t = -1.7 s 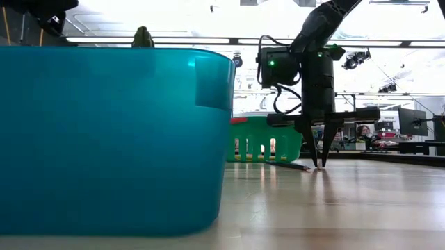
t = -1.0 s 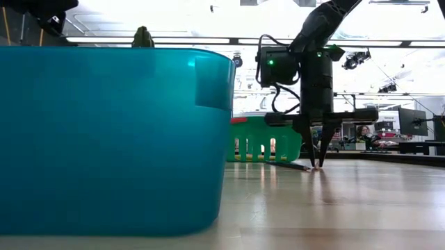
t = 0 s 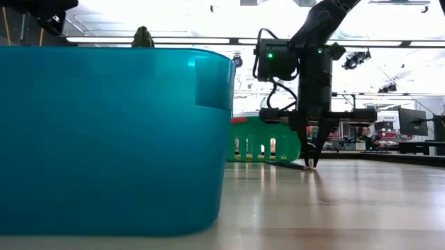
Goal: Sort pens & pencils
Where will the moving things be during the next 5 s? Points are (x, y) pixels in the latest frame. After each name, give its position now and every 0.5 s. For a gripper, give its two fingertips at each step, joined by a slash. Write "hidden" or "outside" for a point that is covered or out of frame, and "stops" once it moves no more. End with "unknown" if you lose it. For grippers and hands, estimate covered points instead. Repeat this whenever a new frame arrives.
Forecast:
yellow wooden pencil: (311, 165) (312, 161) (314, 158) (321, 161) (328, 164) (328, 166) (327, 167) (327, 167) (326, 167) (322, 162) (310, 147)
robot's right gripper: (309, 166)/(313, 167) (310, 166)/(313, 167) (312, 155)/(316, 155) (322, 154)/(326, 154) (329, 163)/(333, 163) (327, 165)/(332, 165) (324, 168)/(334, 168) (324, 171)/(333, 172) (327, 171)/(328, 171) (325, 165)/(325, 165) (313, 154)/(314, 154)

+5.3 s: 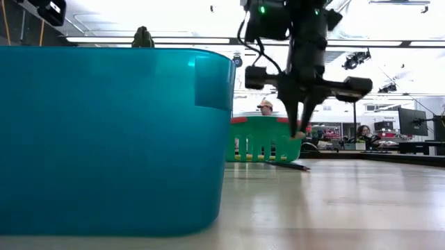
yellow wooden pencil: (298, 135) (256, 96) (213, 49) (170, 3) hidden hidden hidden hidden hidden hidden hidden
robot's right gripper: (300, 141)/(301, 141) (259, 102)/(259, 102) (209, 59)/(209, 59) (172, 5)/(172, 6) outside outside outside outside stops

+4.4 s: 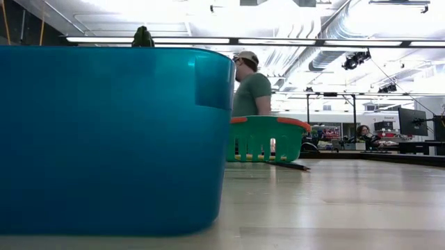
yellow wooden pencil: hidden hidden hidden hidden hidden hidden hidden (33, 21) (53, 25) (69, 32) (79, 39)
robot's left gripper: outside outside outside outside outside outside outside outside outside (93, 4)/(92, 2) (73, 25)/(72, 23)
robot's right gripper: outside outside outside outside outside outside outside (186, 0)/(195, 19) (187, 0)/(195, 19) (199, 16)/(208, 33) (226, 44)/(235, 56)

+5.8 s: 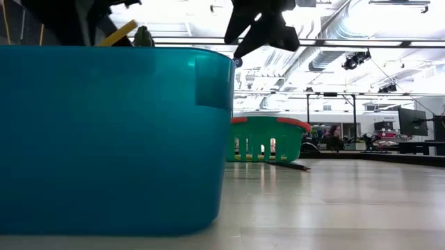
yellow wooden pencil: (89, 53) (97, 43) hidden hidden hidden hidden hidden hidden hidden hidden hidden
robot's left gripper: (89, 38)/(88, 37) (99, 28)/(95, 24) (113, 19)/outside outside outside outside outside stops
robot's right gripper: (229, 46)/(237, 57) (233, 48)/(241, 59) (234, 49)/(242, 60) (235, 66)/(246, 74) (250, 113)/(262, 116) (268, 136)/(282, 137) (285, 142)/(299, 141) (289, 157)/(303, 157) (291, 162)/(305, 161) (288, 161)/(298, 161) (289, 161)/(298, 161)

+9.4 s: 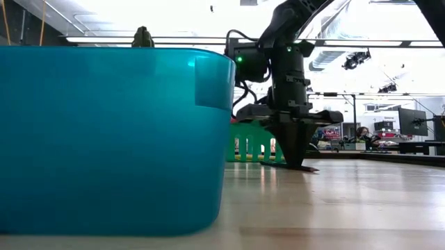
black pencil: (290, 167) (279, 161) (268, 156) hidden hidden hidden hidden hidden hidden hidden hidden
robot's right gripper: (294, 168)/(297, 168) (289, 168)/(290, 168) (274, 160)/(274, 160) (230, 120)/(230, 120) (177, 43)/(178, 43) outside outside outside outside outside outside

